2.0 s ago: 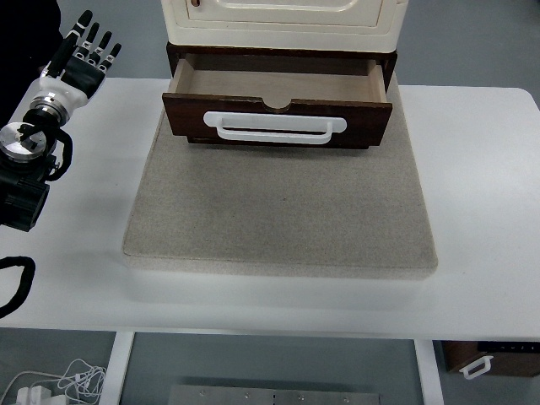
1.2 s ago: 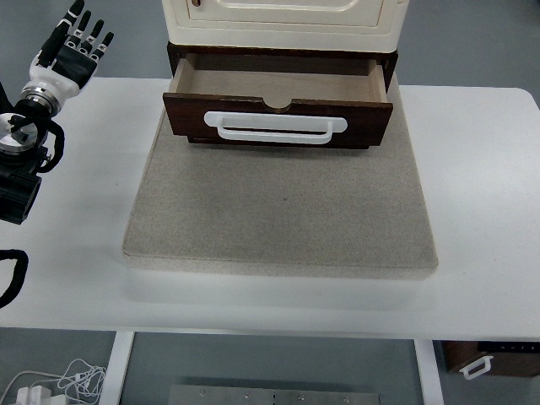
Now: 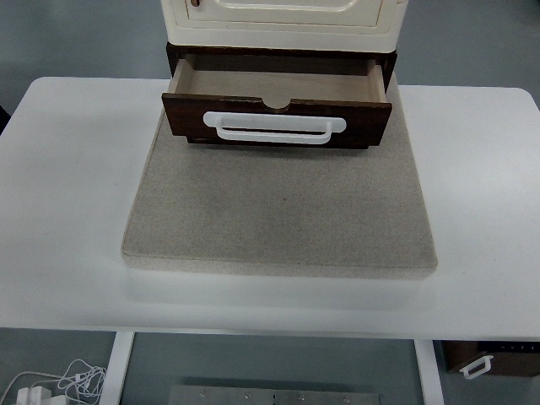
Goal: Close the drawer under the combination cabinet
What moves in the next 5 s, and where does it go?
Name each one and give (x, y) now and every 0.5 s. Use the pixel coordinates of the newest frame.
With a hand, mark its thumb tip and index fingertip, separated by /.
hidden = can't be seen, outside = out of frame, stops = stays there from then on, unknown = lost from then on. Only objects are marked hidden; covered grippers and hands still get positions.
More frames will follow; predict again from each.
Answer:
black and white robot hand: outside outside (265, 75)/(304, 20) (280, 185)/(343, 105) (251, 189)/(301, 125) (267, 149)/(314, 82) (263, 155)/(306, 93) (266, 165)/(304, 104) (261, 165)/(297, 106) (261, 169)/(298, 115) (256, 174)/(291, 121)

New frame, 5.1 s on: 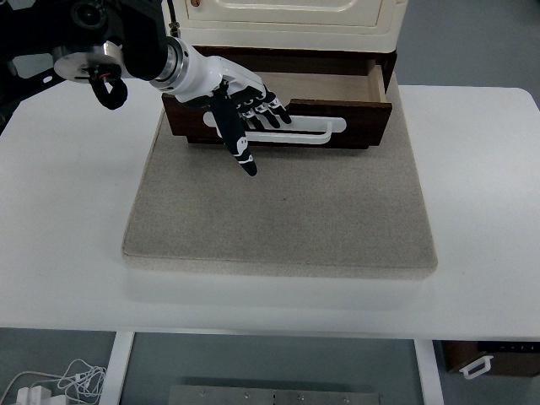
dark wooden drawer with white handle: (278, 103) (278, 103) (278, 101) (278, 96) (275, 92) (271, 90) (272, 86) (273, 84) (273, 82) stops
black and white robot hand: (254, 175)/(289, 122) (258, 186)/(295, 132) (256, 179)/(290, 128) (251, 168)/(282, 120) (248, 154)/(275, 112) (247, 151)/(271, 107) (254, 152)/(278, 101) (257, 147)/(279, 98) (257, 139)/(275, 92) (260, 134)/(277, 87) (269, 126)/(286, 78)

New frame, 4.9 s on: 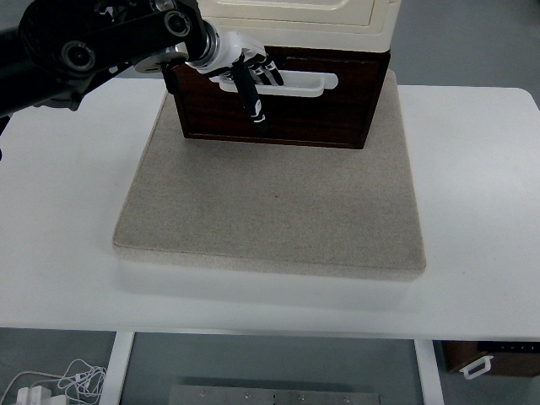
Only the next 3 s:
black and white robot hand: (264, 129)/(282, 84) (286, 113)/(303, 55) (348, 37)/(368, 8) outside outside outside outside

